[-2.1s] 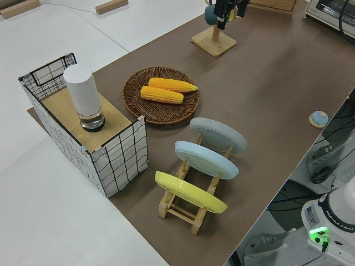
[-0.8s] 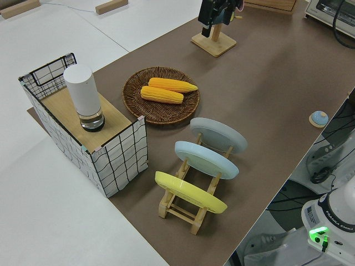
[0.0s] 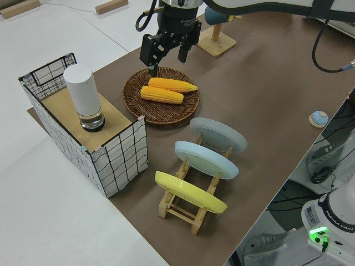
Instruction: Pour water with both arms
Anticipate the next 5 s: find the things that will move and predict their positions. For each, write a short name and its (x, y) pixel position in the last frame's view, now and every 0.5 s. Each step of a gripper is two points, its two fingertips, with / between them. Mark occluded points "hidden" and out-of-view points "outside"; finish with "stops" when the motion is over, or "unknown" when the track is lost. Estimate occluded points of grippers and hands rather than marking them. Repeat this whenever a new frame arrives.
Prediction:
white and clear water bottle: (85, 98) (85, 98) (85, 98) (85, 98) (85, 98) (85, 98) (84, 97) (84, 97) (83, 96) (82, 89) (81, 78)
pink mug: hidden hidden (234, 1) (234, 1) (234, 1) hidden hidden hidden hidden hidden (283, 9)
robot's left gripper: (175, 68)/(148, 81) (138, 97)/(104, 114) (115, 95)/(82, 115) (105, 87)/(74, 108) (99, 87)/(70, 108) (95, 90)/(67, 111) (97, 91)/(69, 111) (95, 94)/(72, 110) (92, 96)/(73, 109) (89, 90)/(70, 103) (90, 75)/(72, 89)
robot's right gripper: outside outside/(251, 3) outside/(242, 3) outside outside outside outside outside outside outside outside

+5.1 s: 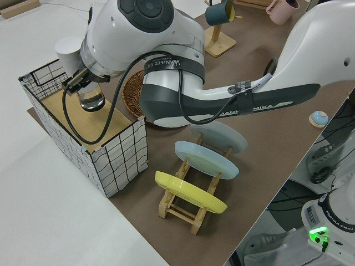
white and clear water bottle: (81, 75) (105, 59) (129, 42) (154, 34) (180, 40) (206, 47) (224, 52) (239, 57) (254, 61) (261, 68) (267, 75)
pink mug: (283, 9) (273, 33) (264, 56) (256, 73) (252, 77) (249, 81) stops
robot's left gripper: (91, 71)/(73, 85) (108, 47)/(91, 61) (138, 31)/(123, 44) (166, 35)/(154, 48) (194, 43)/(183, 55) (215, 50)/(205, 61) (228, 56)/(219, 67) (246, 61)/(236, 70) (265, 67)/(255, 75) (272, 74)/(262, 81) (275, 81)/(265, 88)
robot's right gripper: (291, 5)/(291, 5) (287, 32)/(287, 32) (274, 60)/(273, 60) (267, 68)/(267, 69) (263, 76)/(262, 76) (263, 74)/(256, 74) (268, 57)/(252, 57) (291, 11)/(275, 9) outside outside outside

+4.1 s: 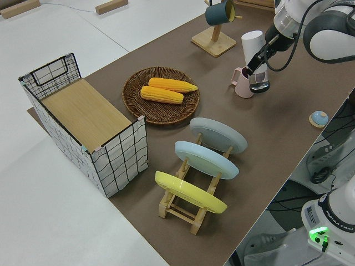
white and clear water bottle: (256, 62) (262, 69) (268, 76) (271, 81) (271, 83) (270, 83) (269, 83) (268, 82) stops
robot's left gripper: (267, 68)/(257, 76) (273, 75)/(263, 82) (275, 82)/(265, 89) (276, 82)/(266, 89) (276, 85)/(266, 92) (274, 84)/(264, 90) (272, 85)/(261, 91) (274, 85)/(264, 91) (273, 84)/(263, 90) (275, 82)/(264, 88) (272, 85)/(262, 90)

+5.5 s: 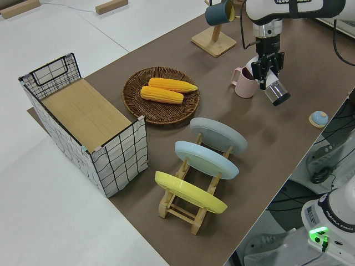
white and clear water bottle: (267, 80) (269, 80) (271, 79) (273, 78) (273, 78) (272, 78) (272, 78) (274, 80) (275, 81) (273, 82) (254, 79)
robot's left gripper: (274, 84)/(264, 89) (278, 83)/(268, 88) (279, 84)/(268, 89) (279, 82)/(269, 87) (279, 82)/(269, 87) (279, 82)/(269, 87) (278, 81)/(268, 87) (279, 83)/(269, 88) (281, 83)/(272, 89) (280, 85)/(271, 92) (264, 83)/(256, 91)

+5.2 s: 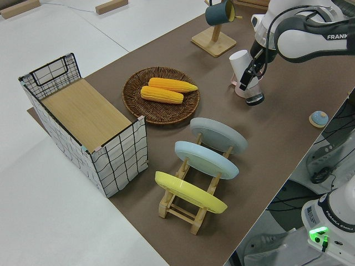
white and clear water bottle: (246, 78) (214, 51) (182, 24) (145, 28) (119, 42) (107, 58) (97, 74) (87, 90) (84, 93) (83, 95) (82, 96)
robot's left gripper: (251, 80)/(243, 89) (218, 58)/(211, 69) (185, 25)/(177, 36) (147, 28)/(136, 39) (122, 46)/(107, 59) (108, 71)/(90, 84) (100, 80)/(80, 93) (95, 88)/(77, 101) (91, 94)/(73, 108) (92, 92)/(67, 109) (89, 87)/(61, 108)

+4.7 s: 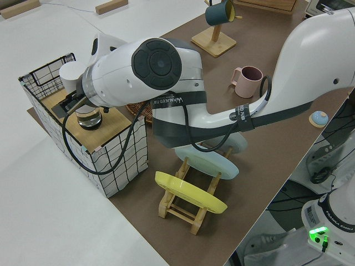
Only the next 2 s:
robot's left gripper: (90, 87)/(61, 107) (91, 83)/(64, 106) (104, 84)/(78, 108) (135, 87)/(110, 111) (171, 70)/(150, 92)

